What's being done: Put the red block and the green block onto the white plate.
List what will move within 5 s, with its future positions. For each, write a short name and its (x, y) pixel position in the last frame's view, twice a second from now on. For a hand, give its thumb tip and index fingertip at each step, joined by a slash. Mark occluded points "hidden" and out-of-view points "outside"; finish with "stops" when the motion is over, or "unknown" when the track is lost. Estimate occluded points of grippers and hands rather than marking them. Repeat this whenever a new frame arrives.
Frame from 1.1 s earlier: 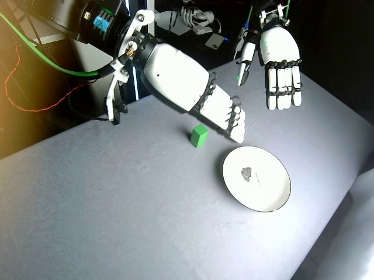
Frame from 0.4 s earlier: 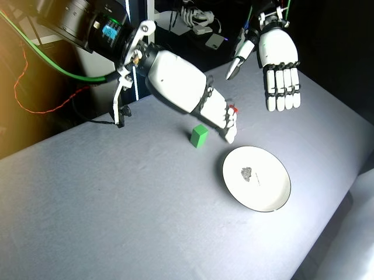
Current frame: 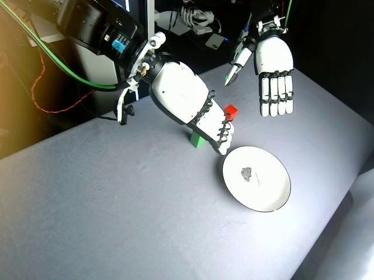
left robot hand: (197, 114)/(230, 129) (196, 118)/(228, 131) (194, 125)/(221, 142) (195, 127)/(218, 144) (195, 130)/(216, 145) (195, 131)/(215, 146) stops
right robot hand: (227, 84)/(265, 115) (215, 87)/(245, 120) (219, 97)/(240, 123) (218, 101)/(239, 126) (217, 105)/(238, 129) (216, 107)/(237, 132) (216, 110)/(237, 133) (218, 113)/(240, 134) (220, 116)/(243, 136) (216, 113)/(238, 135) (214, 113)/(236, 134)

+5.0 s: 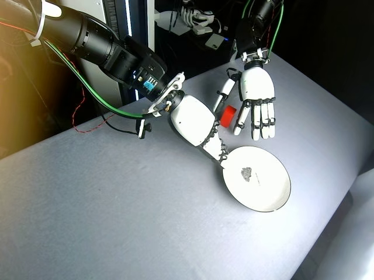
red block: (228, 116) (228, 116) (228, 116) (231, 116) (243, 127) (255, 137) (266, 148) (269, 156) (270, 161) (273, 171) (273, 171)
left robot hand: (195, 131)/(213, 145) (195, 131)/(212, 144) (195, 131)/(211, 143) (195, 132)/(207, 141) (212, 140)/(226, 149) (229, 148)/(244, 157) (245, 156)/(262, 166) (239, 166)/(255, 176) (237, 166)/(257, 179) (236, 162)/(273, 179) (237, 160)/(276, 178)
right robot hand: (214, 113)/(236, 134) (216, 113)/(237, 134) (219, 115)/(237, 133) (225, 115)/(236, 125) (236, 123)/(249, 135) (248, 132)/(261, 145) (259, 141)/(273, 155) (260, 150)/(276, 164) (261, 154)/(279, 168) (251, 143)/(293, 184) (230, 108)/(252, 141)

